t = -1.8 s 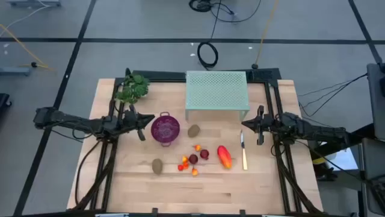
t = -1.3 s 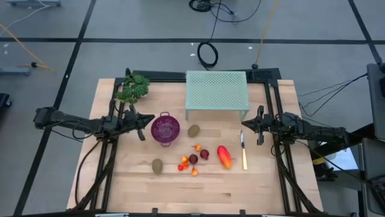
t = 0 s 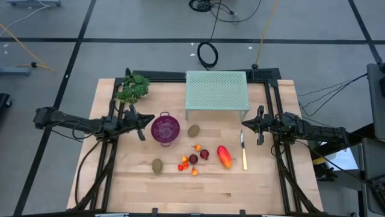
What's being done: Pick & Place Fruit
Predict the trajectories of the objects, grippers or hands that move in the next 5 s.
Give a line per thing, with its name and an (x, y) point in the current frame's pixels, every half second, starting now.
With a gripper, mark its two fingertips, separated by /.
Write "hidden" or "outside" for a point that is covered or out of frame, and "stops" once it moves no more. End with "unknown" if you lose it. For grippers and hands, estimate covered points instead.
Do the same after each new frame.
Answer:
robot's left gripper: (155, 116)/(155, 116) (155, 116)/(155, 116) (151, 108)/(151, 108) (154, 107)/(155, 108) (158, 116)/(159, 116) (151, 124)/(152, 125) (150, 123)/(153, 124) (148, 124)/(156, 126) (151, 127)/(159, 129) (151, 130)/(159, 131) (153, 131)/(157, 131)

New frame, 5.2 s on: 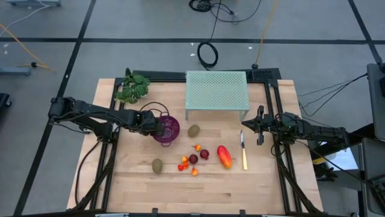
purple colander: (165, 129) (166, 133) (167, 127) (175, 106) (187, 94) (194, 89) (197, 86) (202, 85) stops
robot's left gripper: (153, 131)/(156, 131) (154, 132)/(154, 132) (157, 123)/(157, 123) (163, 97)/(163, 97) (180, 84)/(180, 84) (185, 78)/(185, 78) (187, 77)/(187, 77) (192, 77)/(192, 77) stops

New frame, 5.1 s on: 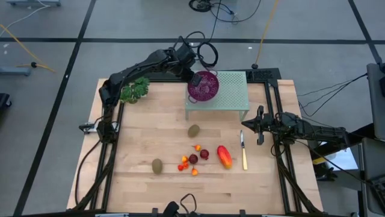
robot's left gripper: (192, 79)/(192, 79) (192, 79)/(192, 79) (192, 79)/(193, 80) (191, 77)/(192, 78) (190, 76)/(191, 76) (191, 77)/(192, 78) (189, 84)/(189, 85) (192, 104)/(192, 104) (195, 117)/(195, 117) (177, 128)/(177, 128) (163, 130)/(163, 130)

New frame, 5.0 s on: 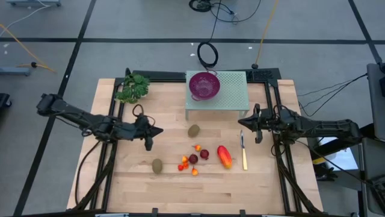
robot's left gripper: (163, 130)/(163, 130) (158, 133)/(158, 133) (156, 133)/(156, 133) (156, 133)/(156, 134) (151, 131)/(151, 131) (146, 129)/(146, 129) (142, 127)/(142, 127) stops
robot's right gripper: (238, 121)/(238, 121) (234, 124)/(234, 124) (231, 131)/(231, 131) (229, 142)/(229, 142) (226, 150)/(226, 150) (224, 154)/(224, 154) (223, 158)/(223, 158) (228, 160)/(228, 160) (226, 157)/(228, 154) (225, 157)/(231, 149) (222, 159)/(227, 151)

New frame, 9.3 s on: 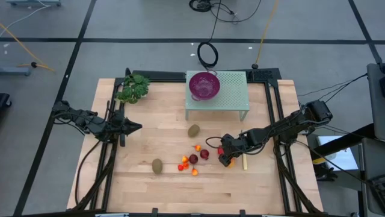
red-orange mango: (226, 156) (225, 155) (225, 155) (224, 151) (219, 133) (216, 112) (215, 88) (209, 79) (208, 79) (208, 80) (207, 82)
robot's right gripper: (219, 161)/(228, 153) (221, 160)/(228, 153) (220, 159)/(226, 155) (217, 156)/(221, 153) (212, 136)/(214, 134) (211, 113)/(212, 109) (211, 87)/(215, 81) (203, 81)/(208, 74) (202, 85)/(207, 78) stops

